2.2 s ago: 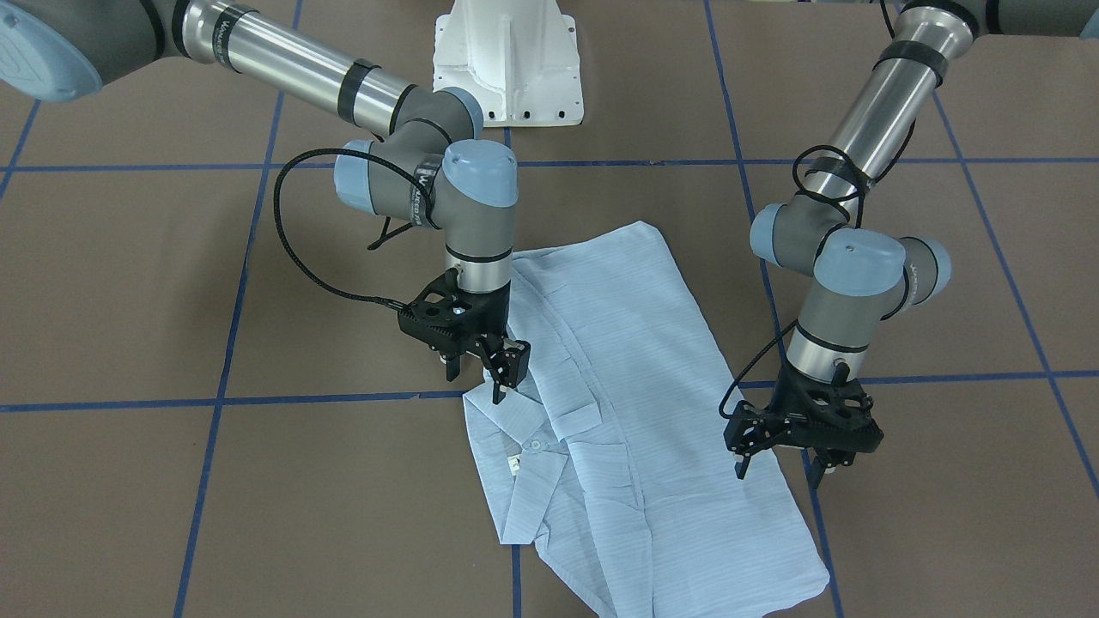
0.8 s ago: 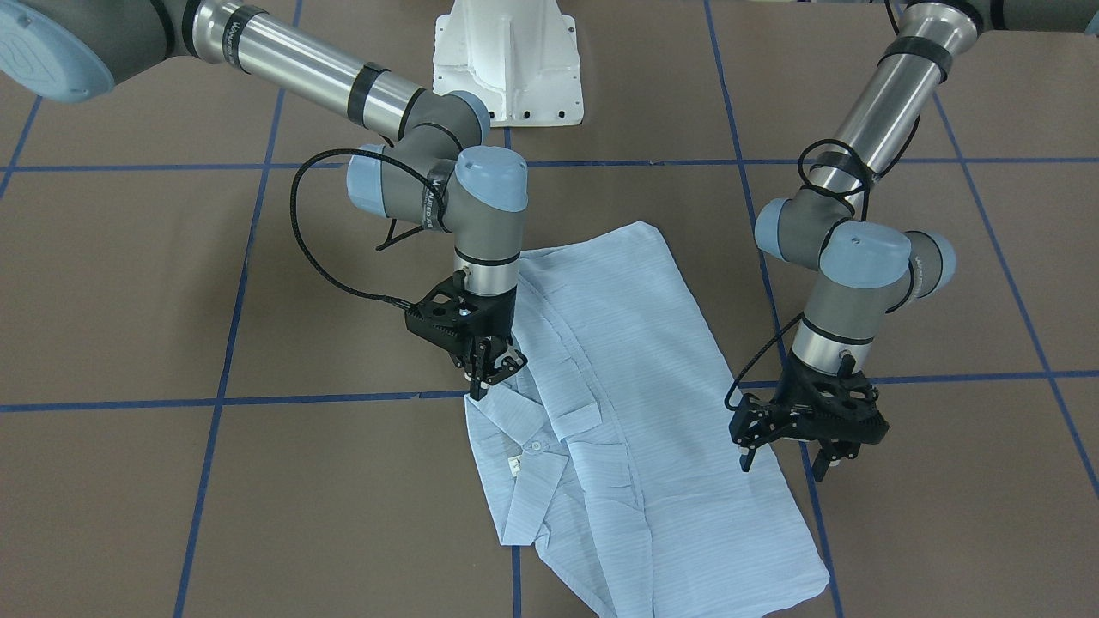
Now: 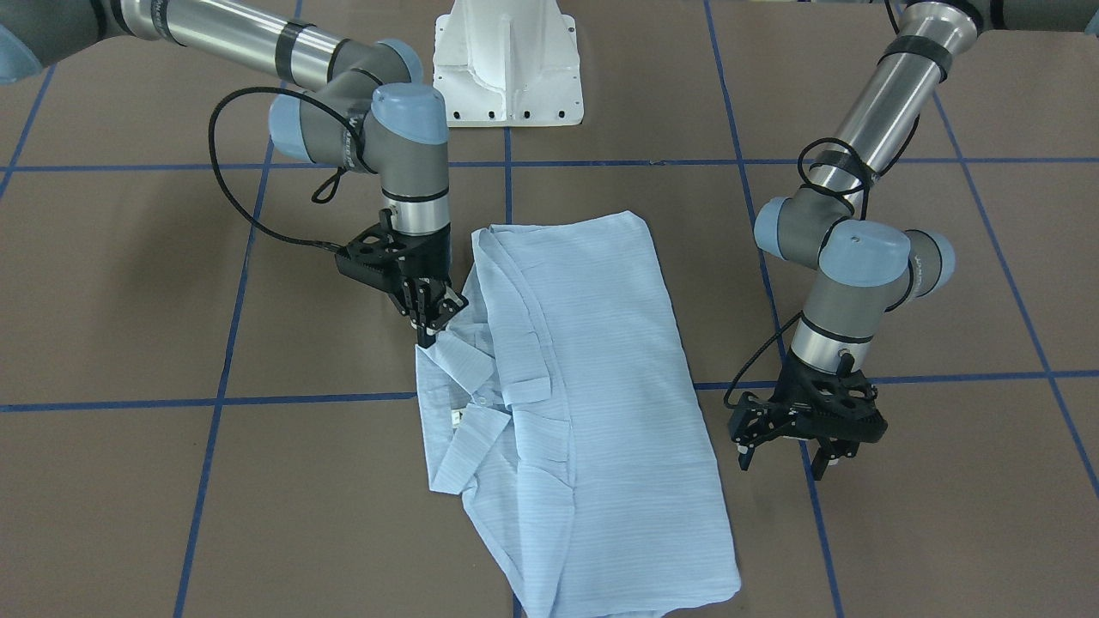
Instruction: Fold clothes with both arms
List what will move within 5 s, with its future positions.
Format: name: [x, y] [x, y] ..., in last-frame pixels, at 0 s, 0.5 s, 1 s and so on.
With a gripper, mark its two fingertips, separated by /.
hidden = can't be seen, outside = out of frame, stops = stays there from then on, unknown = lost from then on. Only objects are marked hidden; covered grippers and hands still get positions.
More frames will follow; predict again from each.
light blue shirt: [582, 419] [549, 410] [527, 403] stops
robot's left gripper: [812, 476]/[745, 466] [811, 476]/[744, 466] [805, 473]/[739, 462] [794, 456]/[730, 441] [819, 431]/[756, 409] [827, 426]/[763, 404] stops
robot's right gripper: [428, 346]/[428, 346] [391, 302]/[391, 302] [384, 307]/[383, 307] [442, 298]/[408, 290] [516, 284]/[456, 274] [518, 266]/[462, 262] [507, 269]/[453, 267] [499, 271]/[445, 269] [473, 276]/[419, 272] [398, 285]/[340, 279] [361, 281]/[298, 276]

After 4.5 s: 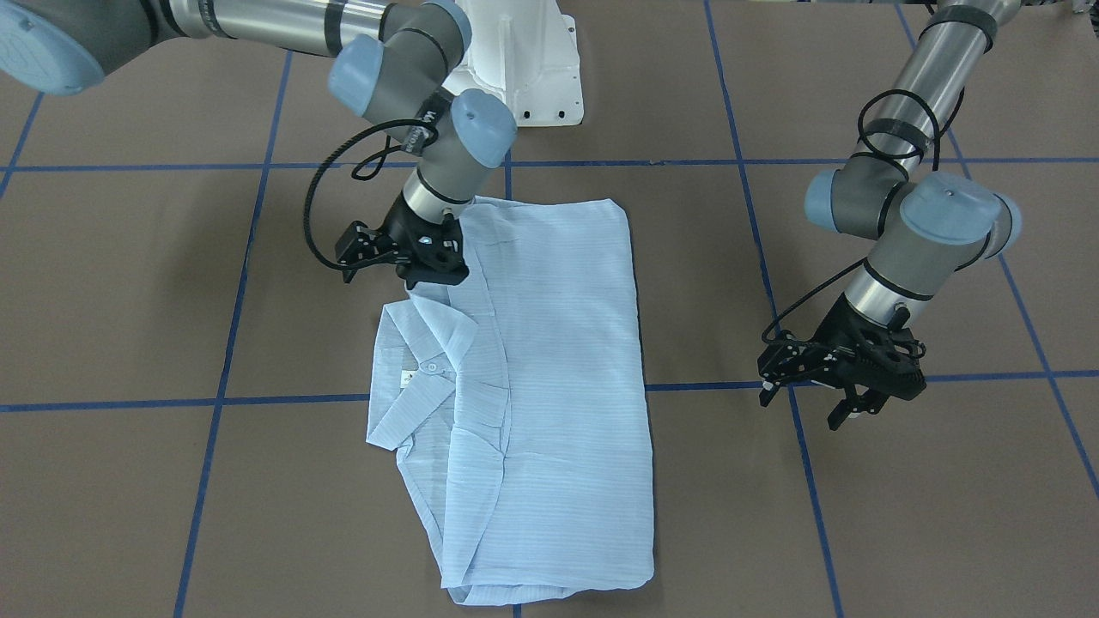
robot's right gripper: [402, 285]/[344, 279] [360, 281]/[296, 276] [454, 257]/[394, 259] [481, 228]/[434, 232] [469, 229]/[441, 233] [454, 237]/[452, 237] [440, 238]/[439, 238] [393, 237]/[388, 237] [419, 245]/[376, 243] [470, 295]/[407, 293] [477, 322]/[417, 319]

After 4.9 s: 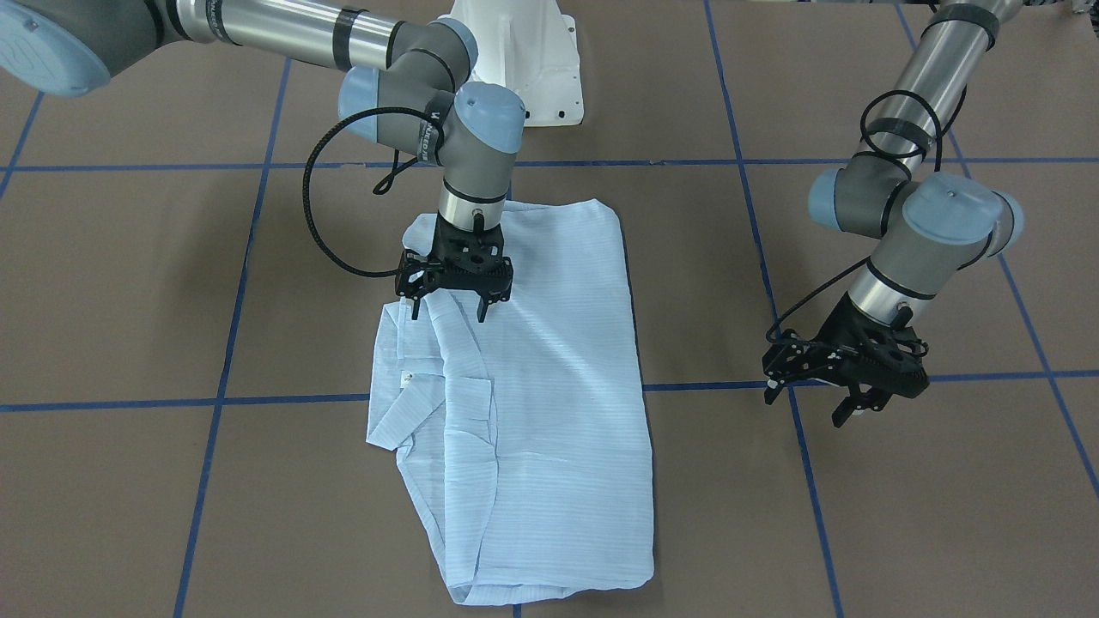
robot's right gripper: [478, 319]/[417, 317] [475, 328]/[416, 325] [465, 334]/[406, 331] [413, 356]/[351, 352] [413, 364]/[348, 362] [485, 325]/[426, 329] [482, 323]/[426, 329] [466, 332]/[410, 339] [469, 333]/[411, 341] [463, 335]/[406, 342] [433, 348]/[374, 355]

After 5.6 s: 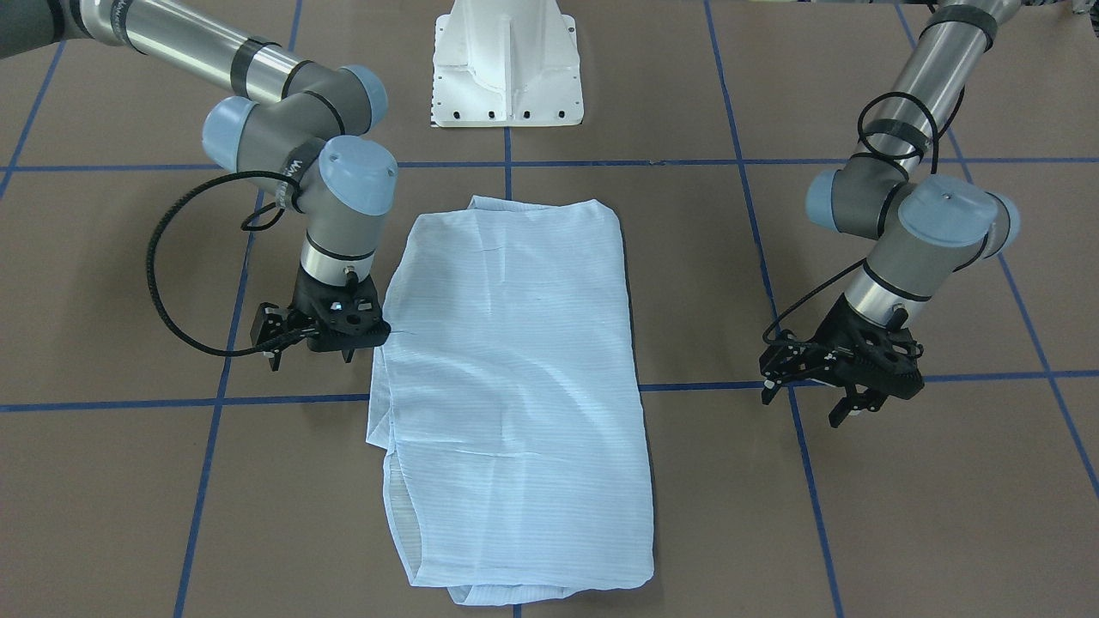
robot's left gripper: [828, 423]/[766, 401] [818, 419]/[756, 399] [720, 340]/[662, 320] [635, 238]/[581, 226] [630, 237]/[581, 231] [627, 238]/[586, 234] [610, 236]/[597, 235] [600, 232]/[600, 232] stops
robot's right gripper: [344, 359]/[278, 366] [334, 335]/[259, 342] [338, 299]/[265, 303] [311, 297]/[246, 297] [316, 296]/[251, 297] [320, 295]/[255, 296] [324, 294]/[260, 293] [394, 269]/[346, 259] [463, 218]/[441, 203] [485, 220]/[465, 202] [498, 228]/[478, 208]

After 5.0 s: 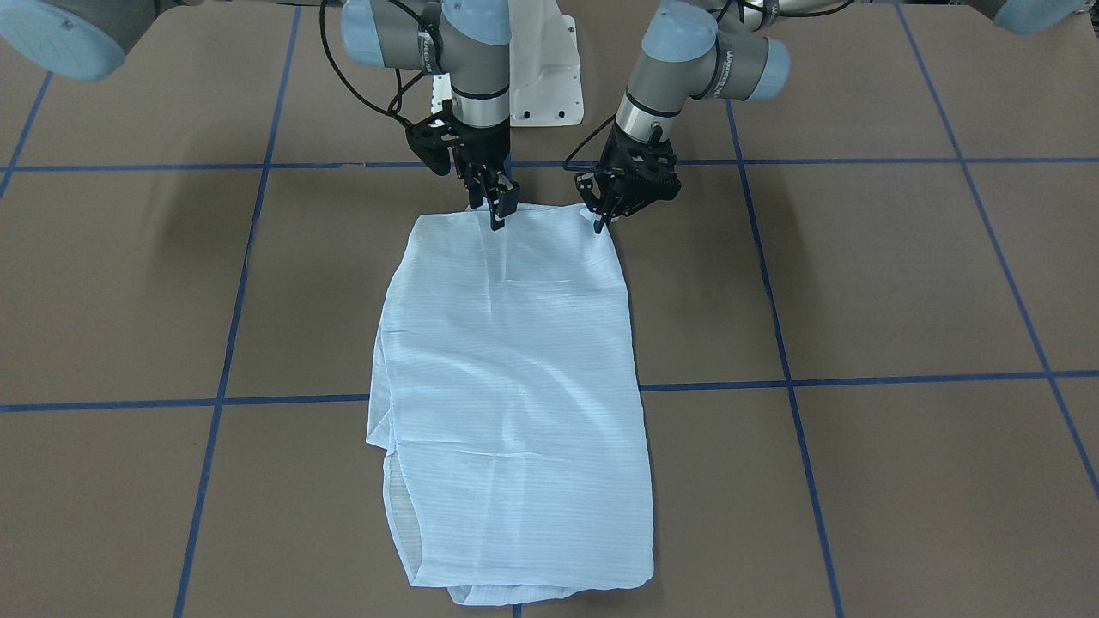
light blue shirt: [515, 403] [515, 403] [515, 403] [515, 403] [515, 403] [514, 402] [520, 382] [535, 331] [551, 281] [564, 302] [576, 332]
robot's left gripper: [599, 232]/[598, 232] [599, 232]/[598, 232] [599, 233]/[599, 232] [599, 232]/[598, 232] [599, 232]/[598, 232] [597, 230]/[596, 230] [580, 182]/[579, 182] [583, 77]/[582, 77] [605, 133]/[605, 133] [682, 255]/[682, 255] [701, 371]/[700, 371]
robot's right gripper: [498, 228]/[478, 208] [496, 226]/[475, 204] [494, 227]/[472, 205] [493, 229]/[472, 208] [493, 229]/[478, 213] [488, 222]/[487, 221] [475, 198]/[475, 198] [453, 116]/[453, 116] [468, 140]/[468, 140] [508, 247]/[508, 247] [539, 363]/[538, 363]

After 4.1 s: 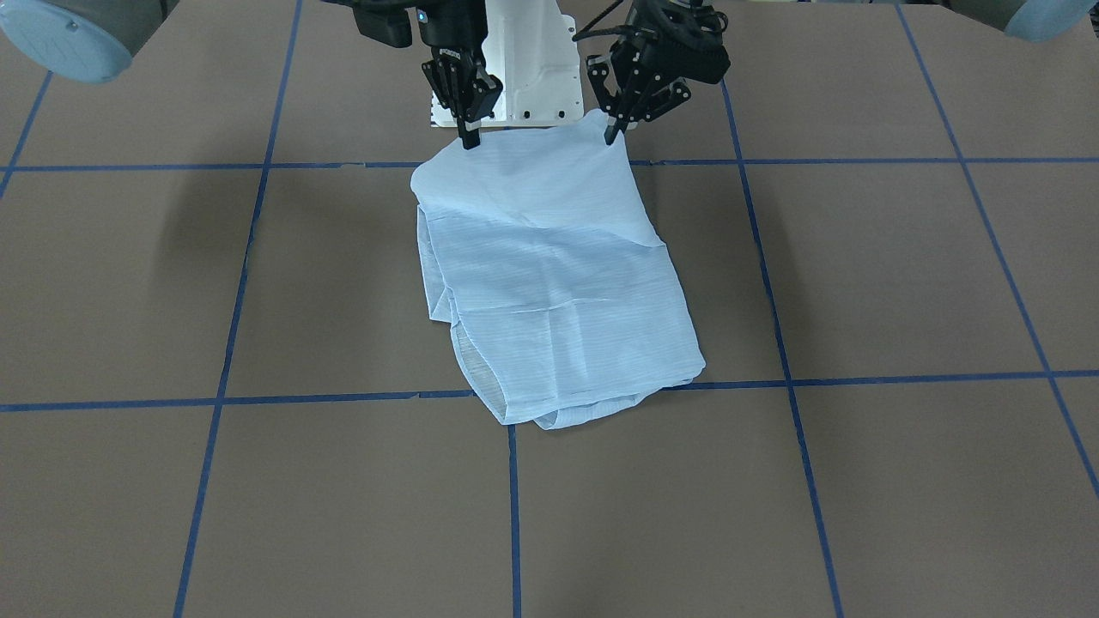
light blue shirt: [553, 275] [565, 305] [577, 336] [587, 360] stops
robot's left gripper: [613, 146]/[612, 146] [689, 271]/[689, 271] [702, 379]/[701, 379] [719, 424]/[717, 424] [772, 423]/[711, 413] [853, 421]/[780, 397] [863, 421]/[789, 397] [865, 421]/[791, 397] [865, 421]/[792, 397] [866, 419]/[792, 395] [873, 407]/[799, 384]
robot's right gripper: [472, 150]/[472, 150] [514, 264]/[514, 264] [537, 370]/[536, 369] [539, 418]/[517, 409] [588, 404]/[525, 384] [624, 337]/[564, 326] [633, 311]/[579, 304] [639, 302]/[595, 296] [626, 300]/[614, 298] [621, 315]/[620, 315] [584, 393]/[583, 393]

